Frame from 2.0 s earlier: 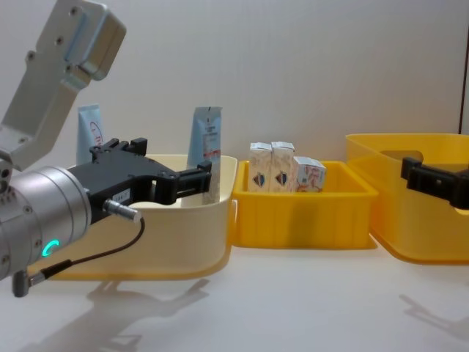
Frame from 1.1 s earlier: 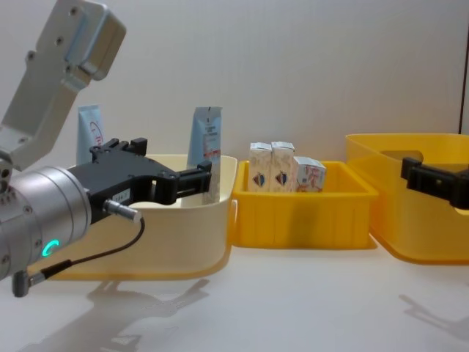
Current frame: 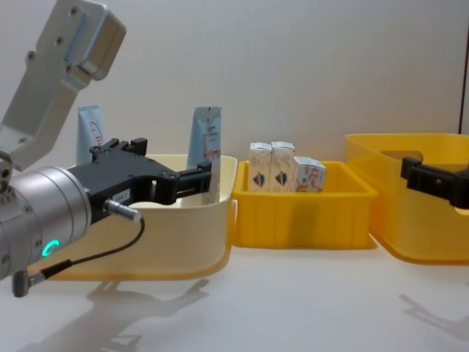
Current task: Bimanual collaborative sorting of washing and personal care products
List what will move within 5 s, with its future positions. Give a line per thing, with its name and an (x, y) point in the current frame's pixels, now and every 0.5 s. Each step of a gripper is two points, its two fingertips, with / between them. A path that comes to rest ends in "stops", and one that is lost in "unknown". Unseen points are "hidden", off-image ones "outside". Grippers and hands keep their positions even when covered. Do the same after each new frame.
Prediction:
pink and white patterned box: (305, 195) (305, 195) (305, 195) (305, 195) (305, 195) (305, 195) (305, 195) (305, 195) (308, 195) (311, 194) (310, 178)
right gripper: (405, 168)/(468, 161) (390, 133)/(459, 132) (353, 121)/(418, 123) (317, 110)/(377, 114) (294, 110)/(352, 117) (292, 130)/(349, 137) (287, 146)/(343, 153) (283, 160)/(337, 166) (289, 166)/(334, 169) (295, 172)/(331, 172) (297, 154)/(332, 153)

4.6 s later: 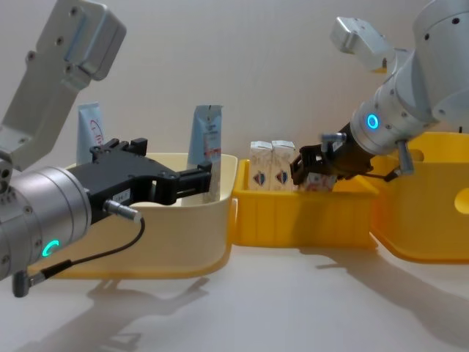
pink and white patterned box: (311, 194) (310, 174) (309, 153) (335, 84) (404, 62) (462, 81) hidden hidden hidden hidden hidden
left gripper: (141, 145)/(207, 169) (141, 145)/(207, 169) (141, 145)/(207, 169) (141, 145)/(207, 169) (141, 145)/(207, 169) (141, 145)/(207, 169) (141, 145)/(207, 169) (140, 141)/(205, 165) (136, 121)/(199, 144) (132, 141)/(192, 159) (139, 146)/(197, 162)
right gripper: (296, 173)/(331, 172) (298, 150)/(332, 149) (299, 126)/(333, 125) (325, 56)/(358, 56) (394, 33)/(423, 33) (454, 61)/(468, 61) (463, 77)/(468, 78) (464, 82)/(468, 82) stops

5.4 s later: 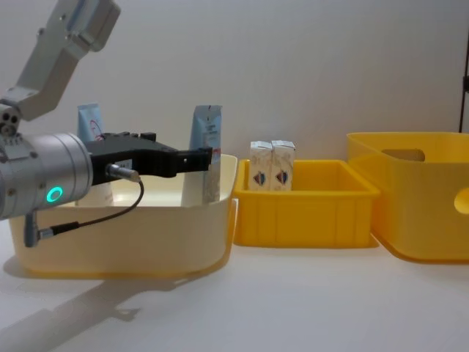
blue and white tube: (202, 177) (202, 177) (202, 177) (202, 177) (202, 177) (202, 177) (200, 172) (201, 135) (206, 79) (213, 22) (223, 0)
left gripper: (150, 140)/(207, 155) (165, 139)/(221, 154) (174, 138)/(229, 153) (187, 139)/(225, 150) (199, 143)/(217, 148) (204, 144)/(213, 147) (204, 140)/(212, 143) (203, 102)/(211, 105) outside outside outside
right gripper: (467, 84)/(468, 84) (467, 84)/(468, 84) (467, 84)/(468, 84) (467, 84)/(468, 84) (467, 84)/(468, 84) (467, 84)/(468, 84) (467, 84)/(468, 84) (466, 84)/(468, 84) (454, 75)/(468, 71) (434, 60)/(468, 50) (409, 54)/(460, 39)

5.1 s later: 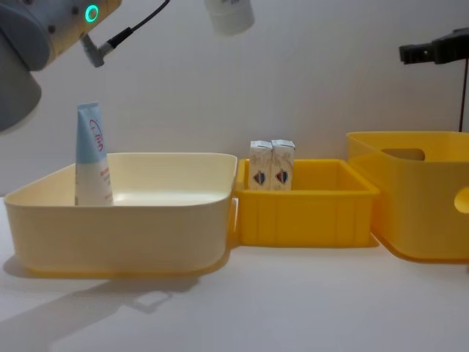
blue and white tube: (225, 0) (229, 0) (227, 1) (229, 5) (231, 9) (226, 15) (229, 20) (243, 26) (251, 29) stops
left gripper: outside outside outside outside (220, 0)/(230, 0) (216, 0)/(226, 0) (220, 0)/(230, 0) (232, 0)/(243, 0) (243, 0)/(253, 0) stops
right gripper: (403, 54)/(457, 38) (377, 60)/(424, 42) (343, 73)/(384, 53) (303, 89)/(337, 66) (264, 104)/(291, 78) (268, 92)/(298, 68) (265, 82)/(298, 61) (253, 75)/(288, 55) (237, 70)/(274, 50) (233, 64)/(259, 48) (229, 59)/(246, 47)

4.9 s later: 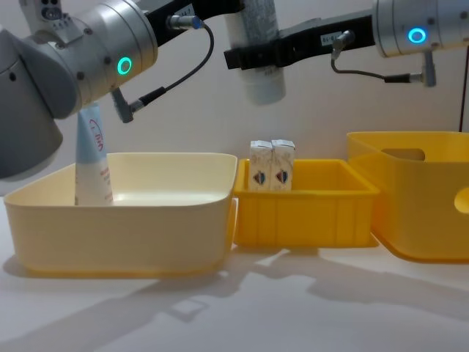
blue and white tube: (253, 30) (252, 30) (252, 30) (252, 30) (263, 26) (298, 16) (359, 6) (418, 15) (445, 54) (445, 109) (445, 164)
left gripper: (245, 0)/(255, 0) (245, 0)/(255, 0) (245, 0)/(255, 0) (235, 0)/(261, 0) (219, 0)/(272, 0) stops
right gripper: (229, 59)/(247, 47) (229, 58)/(242, 49) (229, 57)/(240, 49) (229, 57)/(240, 49) (240, 53)/(251, 45) (274, 41)/(286, 35) (336, 31)/(350, 25) (394, 41)/(410, 37) (417, 69)/(439, 63) (408, 87)/(443, 79) (398, 106)/(448, 96)

